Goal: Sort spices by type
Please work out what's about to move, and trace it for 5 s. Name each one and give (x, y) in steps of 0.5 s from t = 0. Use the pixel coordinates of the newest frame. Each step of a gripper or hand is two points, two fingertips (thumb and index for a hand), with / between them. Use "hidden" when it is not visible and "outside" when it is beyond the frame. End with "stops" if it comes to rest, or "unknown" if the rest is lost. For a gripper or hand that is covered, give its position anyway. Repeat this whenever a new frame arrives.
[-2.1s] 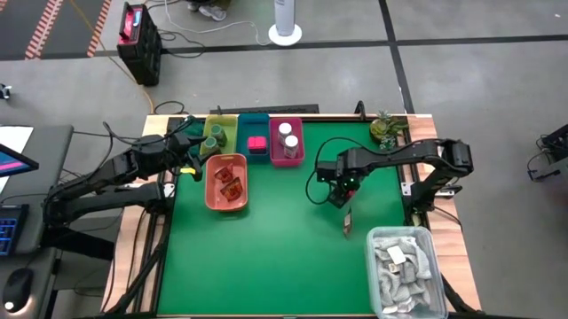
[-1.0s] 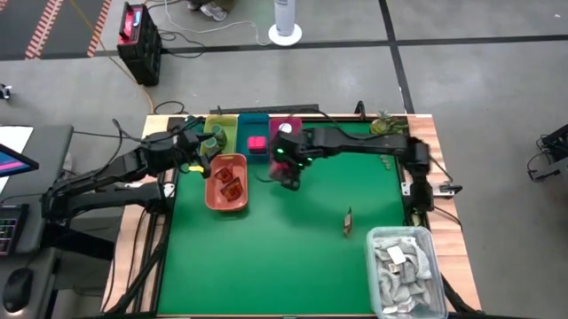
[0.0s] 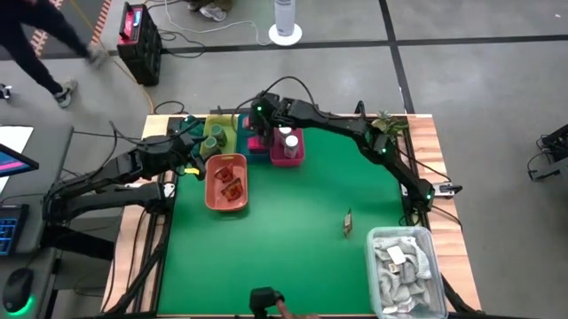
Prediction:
hand on the right: (281, 317)/(279, 302) (291, 317)/(288, 295) (288, 317)/(284, 296) (288, 317)/(285, 297) (288, 317)/(284, 293) (288, 317)/(285, 292) outside outside outside outside outside
robot's left gripper: (209, 138)/(217, 150) (210, 139)/(218, 152) (210, 139)/(218, 152) (210, 139)/(218, 152) (210, 139)/(218, 152) (210, 139)/(217, 152) (212, 141)/(219, 154) (220, 145)/(226, 158) (236, 151)/(240, 165) (247, 152)/(250, 166) (247, 151)/(250, 165)
robot's right gripper: (258, 127)/(260, 115) (265, 128)/(267, 117) (262, 133)/(264, 121) (262, 133)/(264, 122) (263, 136)/(266, 120) (263, 129)/(267, 112) (276, 166)/(278, 146) (291, 186)/(292, 166) (308, 191)/(314, 172) (334, 204)/(346, 189) (348, 216)/(359, 205)

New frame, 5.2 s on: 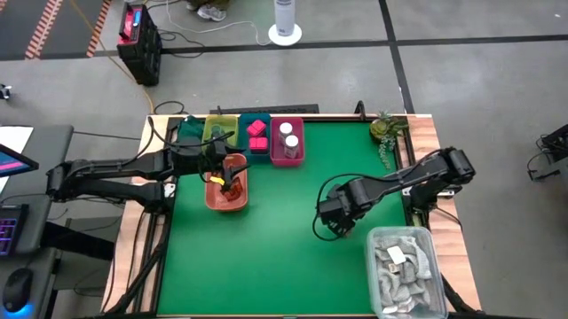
brown spice packet: (347, 222) hidden hidden hidden hidden hidden hidden hidden (276, 183) stops
robot's left gripper: (247, 151)/(250, 165) (246, 150)/(250, 165) (246, 150)/(250, 165) (263, 169)/(262, 184) (263, 168)/(262, 184) (263, 168)/(262, 184) (265, 167)/(264, 183) (266, 174)/(264, 191) (267, 175)/(265, 193) (266, 168)/(266, 185) (276, 166)/(277, 182)
robot's right gripper: (347, 219)/(357, 209) (350, 215)/(350, 215) (350, 215)/(350, 215) (346, 211)/(346, 211) (353, 224)/(360, 213) (358, 225)/(362, 219) (351, 217)/(351, 216) (324, 200)/(324, 200) (297, 187)/(297, 187) (284, 179)/(284, 179) (287, 181)/(287, 181)

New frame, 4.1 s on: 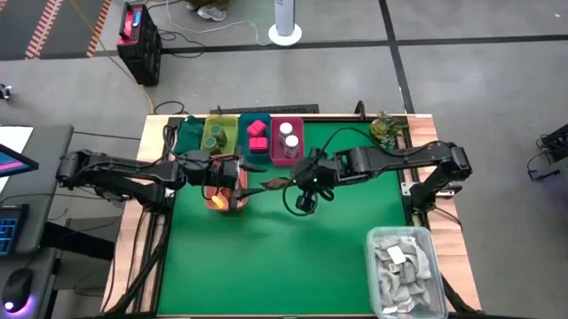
brown spice packet: (276, 183) (275, 183) (274, 183) (275, 184) (276, 184) (282, 181) (270, 179) (248, 181) (242, 188) (238, 195) (234, 199)
robot's left gripper: (267, 173)/(265, 190) (267, 166)/(267, 183) (278, 166)/(279, 182) (289, 170)/(288, 187) (293, 172)/(292, 183) (290, 180)/(290, 180) (271, 179)/(271, 179) (241, 169)/(241, 169) (240, 181)/(240, 181) (238, 186)/(238, 186) (233, 186)/(233, 186)
robot's right gripper: (294, 184)/(294, 184) (284, 179)/(284, 179) (289, 182)/(289, 182) (290, 183)/(291, 182) (295, 186)/(295, 185) (294, 189)/(295, 182) (301, 184)/(304, 170) (292, 177)/(296, 165) (294, 180)/(297, 169) stops

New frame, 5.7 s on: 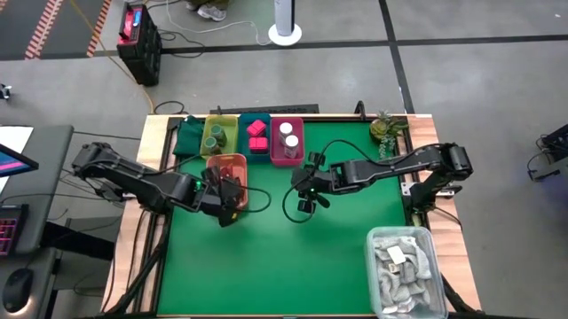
robot's left gripper: (235, 192)/(235, 192) (229, 195)/(229, 195) (229, 194)/(231, 199) (234, 189)/(236, 199) (241, 199)/(242, 210) (230, 195)/(230, 205) (223, 194)/(223, 204) (221, 204)/(218, 214) (220, 214)/(215, 224) (219, 219)/(214, 229) (219, 221)/(214, 231)
robot's right gripper: (294, 187)/(297, 177) (293, 187)/(296, 176) (293, 187)/(295, 176) (297, 181)/(299, 170) (314, 176)/(316, 165) (327, 168)/(328, 160) (341, 161)/(343, 154) (355, 165)/(356, 157) (363, 170)/(363, 165) (357, 175)/(358, 172) (356, 176)/(356, 172)

